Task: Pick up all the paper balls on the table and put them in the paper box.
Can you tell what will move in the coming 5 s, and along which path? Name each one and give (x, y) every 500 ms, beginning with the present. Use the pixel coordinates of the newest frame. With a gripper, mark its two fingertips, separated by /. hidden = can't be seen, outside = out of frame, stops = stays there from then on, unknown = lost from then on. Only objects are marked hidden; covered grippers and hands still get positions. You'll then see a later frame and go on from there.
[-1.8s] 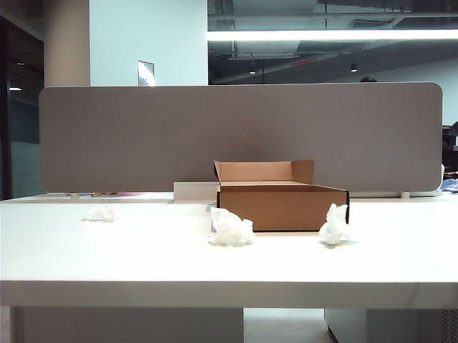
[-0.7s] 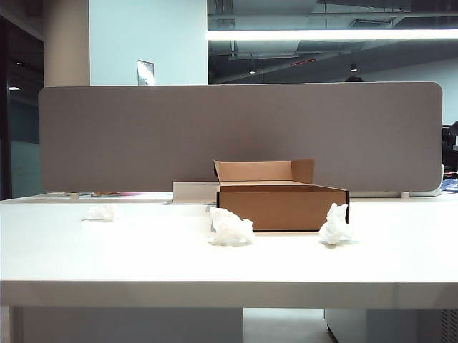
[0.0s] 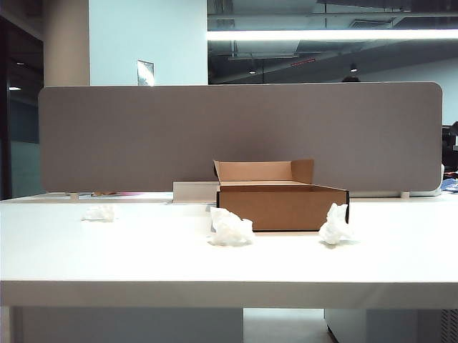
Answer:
crumpled white paper ball: (231, 227) (231, 227) (231, 227) (231, 227) (231, 227) (231, 227) (234, 227) (241, 221) (249, 152) (254, 139) (244, 158)
crumpled white paper ball: (337, 224) (337, 224) (337, 224) (337, 224) (337, 224) (327, 225) (316, 225) (307, 226) (291, 156) (290, 130) hidden
robot's left gripper: outside outside (38, 86)/(40, 86) (108, 138)/(130, 131) (172, 189)/(213, 177) (201, 216)/(246, 207) (213, 225)/(240, 222) (238, 222)/(240, 221) (244, 149)/(246, 149) (240, 127)/(242, 127) (248, 148)/(249, 148)
robot's right gripper: outside outside (386, 114)/(388, 114) (343, 165)/(366, 173) (336, 212)/(377, 224) (317, 217)/(357, 229) (322, 233)/(343, 239) (325, 234)/(327, 234) (310, 164)/(311, 164) (311, 117)/(312, 117) (308, 160)/(309, 160)

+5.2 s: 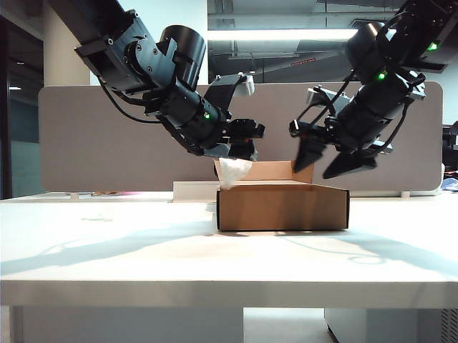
crumpled white paper ball: (235, 171) (240, 207) hidden hidden hidden hidden hidden hidden hidden hidden hidden
small crumpled white paper ball: (99, 213) (99, 213) (99, 213) (99, 213) (121, 193) (163, 154) (218, 123) (266, 144) hidden hidden hidden
robot's left gripper: (236, 154)/(258, 157) (217, 136)/(252, 137) (112, 147)/(147, 151) (98, 187)/(136, 190) (91, 212)/(111, 215) (111, 177)/(113, 177) (216, 123)/(217, 122) (250, 155)/(273, 154) (242, 121)/(261, 115) (242, 119)/(244, 118) (201, 106)/(203, 106)
robot's right gripper: (295, 170)/(323, 175) (293, 127)/(328, 135) (294, 119)/(329, 130) (289, 125)/(325, 138) (292, 133)/(329, 147) (292, 134)/(329, 147) (300, 138)/(328, 148) (318, 123)/(340, 132) (383, 66)/(384, 67) outside outside

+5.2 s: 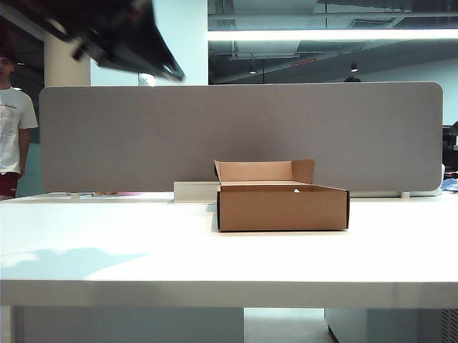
robot's left gripper: (179, 75)/(180, 74) (109, 2)/(111, 1) outside outside outside outside (73, 3)/(74, 3) (27, 100)/(30, 100) outside outside outside

